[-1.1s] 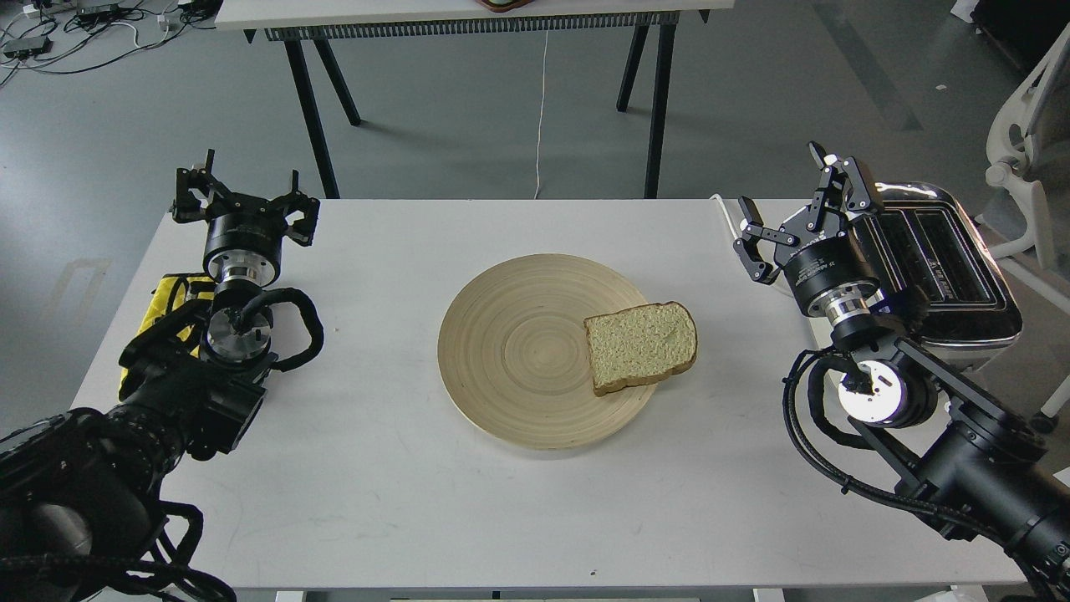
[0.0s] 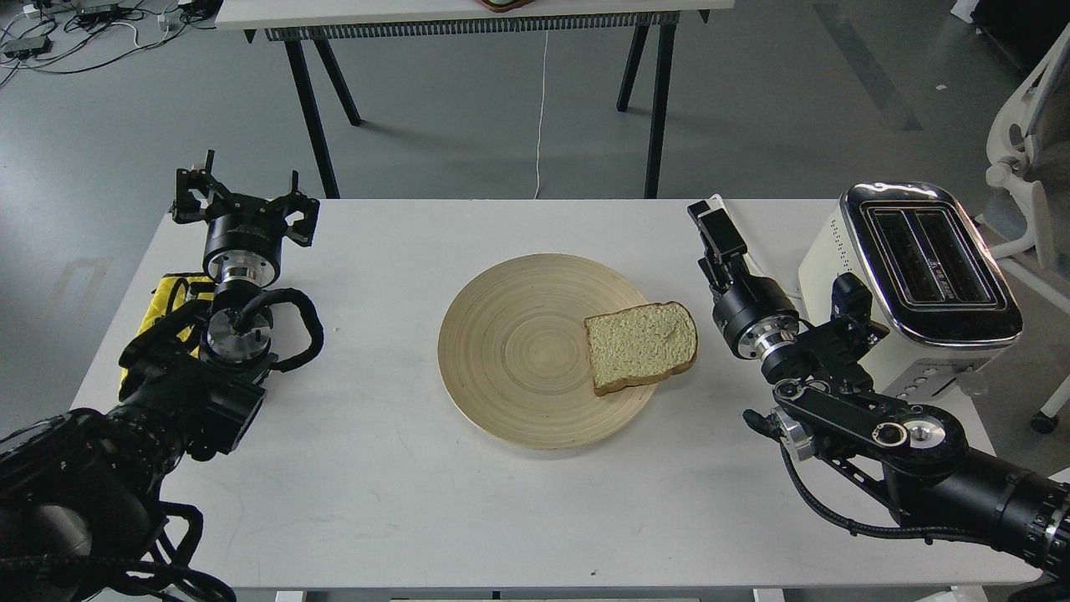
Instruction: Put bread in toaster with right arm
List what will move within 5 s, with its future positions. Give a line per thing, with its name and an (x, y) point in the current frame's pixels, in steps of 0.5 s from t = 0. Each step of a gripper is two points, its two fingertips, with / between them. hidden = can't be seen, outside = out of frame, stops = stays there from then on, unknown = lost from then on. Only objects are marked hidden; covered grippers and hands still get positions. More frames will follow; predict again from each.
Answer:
slice of bread: (640, 346) (644, 339) (644, 338) (635, 348) (672, 295) (721, 223) (771, 150) (944, 170) (967, 221) (936, 244) (910, 250)
robot's right gripper: (709, 199)/(714, 248) (666, 292)/(698, 325) (670, 304)/(703, 336) (684, 314)/(717, 346) (663, 323)/(675, 334) (686, 314)/(686, 315) (827, 126)/(827, 126) (1006, 147)/(1006, 147) (1021, 187)/(1021, 187) (950, 223)/(975, 230) (915, 173)/(966, 194)

